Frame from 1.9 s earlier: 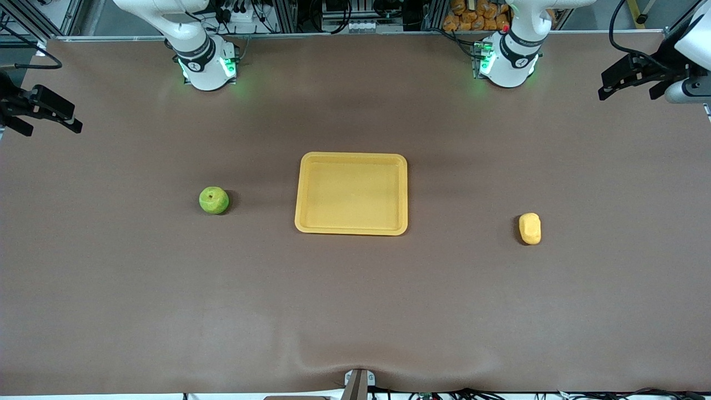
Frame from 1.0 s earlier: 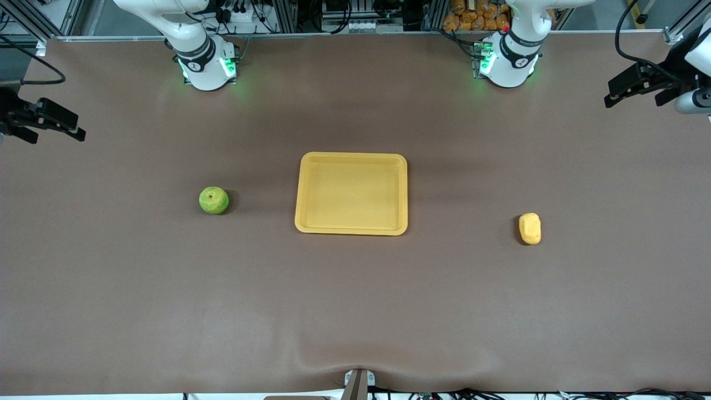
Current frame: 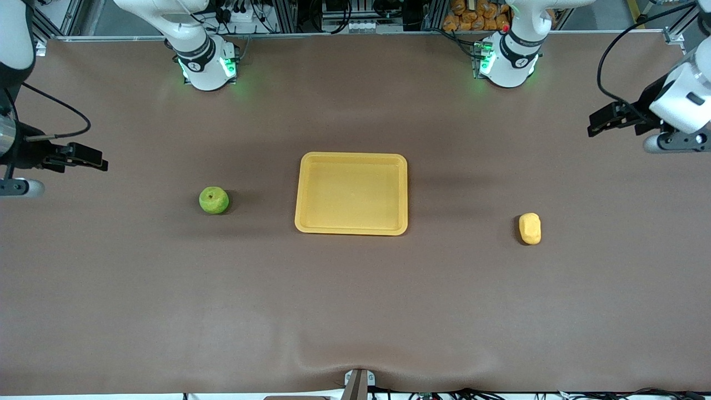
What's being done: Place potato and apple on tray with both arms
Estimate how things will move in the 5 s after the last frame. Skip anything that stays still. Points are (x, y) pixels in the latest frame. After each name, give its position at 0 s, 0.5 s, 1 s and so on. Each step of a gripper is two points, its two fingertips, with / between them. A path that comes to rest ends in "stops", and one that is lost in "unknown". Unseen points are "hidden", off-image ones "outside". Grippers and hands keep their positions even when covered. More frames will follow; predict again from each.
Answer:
robot's left gripper: (594, 137)/(639, 135) (578, 163)/(620, 161) (560, 182)/(599, 181) (547, 203)/(582, 202) (537, 215)/(570, 215) (526, 226)/(556, 226) (523, 230)/(551, 230) (524, 231)/(549, 231) (525, 231)/(546, 231) (526, 232)/(543, 232) (524, 234)/(540, 234)
robot's right gripper: (67, 169)/(106, 167) (82, 178)/(120, 177) (100, 187)/(136, 185) (118, 194)/(152, 192) (136, 194)/(169, 194) (154, 197)/(185, 196) (170, 194)/(201, 195) (175, 195)/(204, 196) (177, 197)/(206, 198) (187, 199)/(216, 200) (191, 198)/(220, 199)

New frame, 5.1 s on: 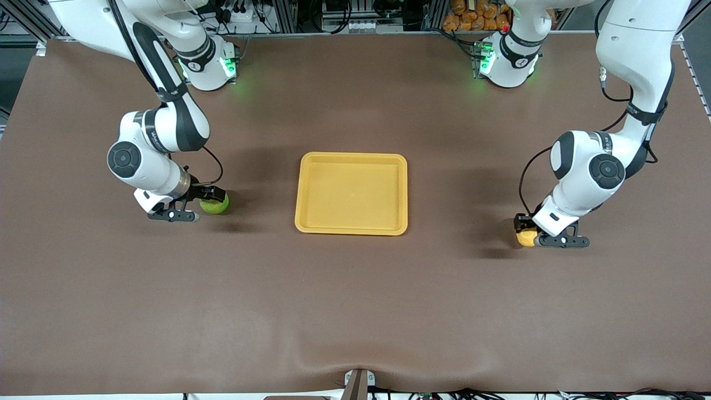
green apple: (214, 200) (214, 200) (214, 200) (214, 199) (214, 198) (213, 198) (212, 198) (211, 198) (224, 196) (243, 190) (268, 181)
yellow potato: (528, 231) (514, 228) (493, 220) (461, 209) (428, 199) (412, 193) hidden hidden hidden hidden hidden
robot's left gripper: (521, 233)/(538, 234) (509, 229)/(526, 231) (486, 221)/(504, 223) (451, 210)/(469, 212) (422, 204)/(440, 205) (397, 201)/(414, 202) (381, 198)/(398, 198) (382, 199)/(398, 199) (382, 200)/(399, 200) (383, 201)/(399, 201) (377, 202)/(406, 202)
robot's right gripper: (192, 198)/(220, 199) (194, 199)/(222, 200) (198, 199)/(225, 201) (203, 200)/(226, 201) (203, 197)/(227, 198) (199, 196)/(224, 196) (197, 196)/(223, 196) (197, 196)/(223, 196) (211, 195)/(237, 196) (228, 186)/(255, 189) (252, 176)/(280, 180)

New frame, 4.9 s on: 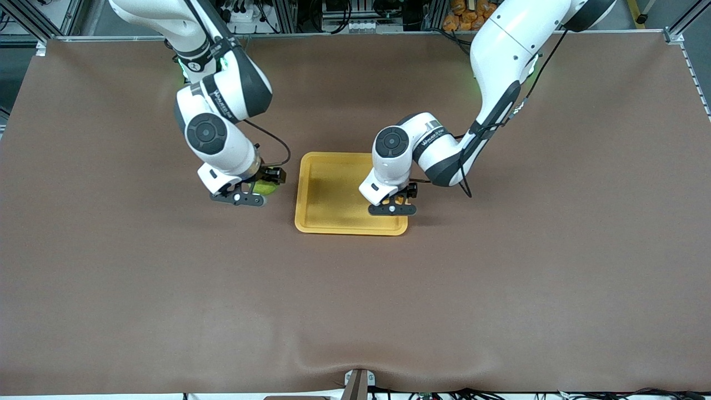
green apple: (264, 182) (285, 173) (304, 178) (312, 188) stops
robot's left gripper: (379, 201)/(405, 201) (392, 218)/(423, 214) (437, 221)/(472, 212) (488, 218)/(527, 211) (534, 199)/(577, 191) (566, 176)/(615, 171) (597, 161)/(649, 160) (620, 128)/(673, 128) (613, 109)/(665, 109) (611, 110)/(662, 109) (606, 113)/(656, 109)
robot's right gripper: (250, 178)/(277, 181) (267, 169)/(295, 173) (288, 175)/(314, 180) (304, 184)/(329, 190) (304, 187)/(329, 193) (303, 187)/(328, 194) (301, 188)/(328, 195) (290, 186)/(319, 194) (268, 192)/(299, 202) (223, 200)/(258, 212) (163, 207)/(199, 220)

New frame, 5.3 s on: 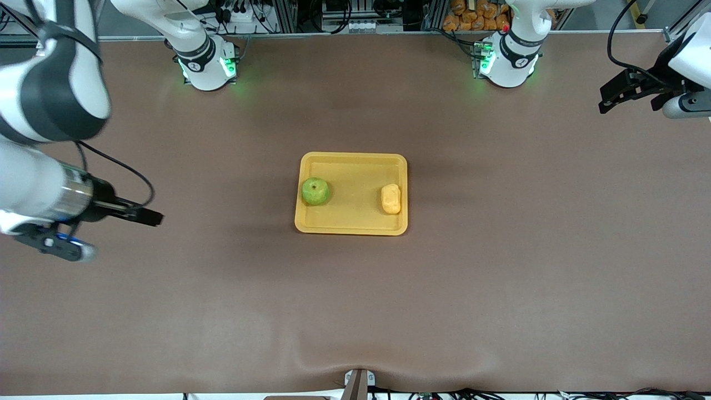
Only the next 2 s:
robot's right gripper: (123, 206)/(160, 219) (45, 182)/(87, 186) (37, 159)/(80, 163) (41, 142)/(84, 143) (40, 142)/(83, 142)

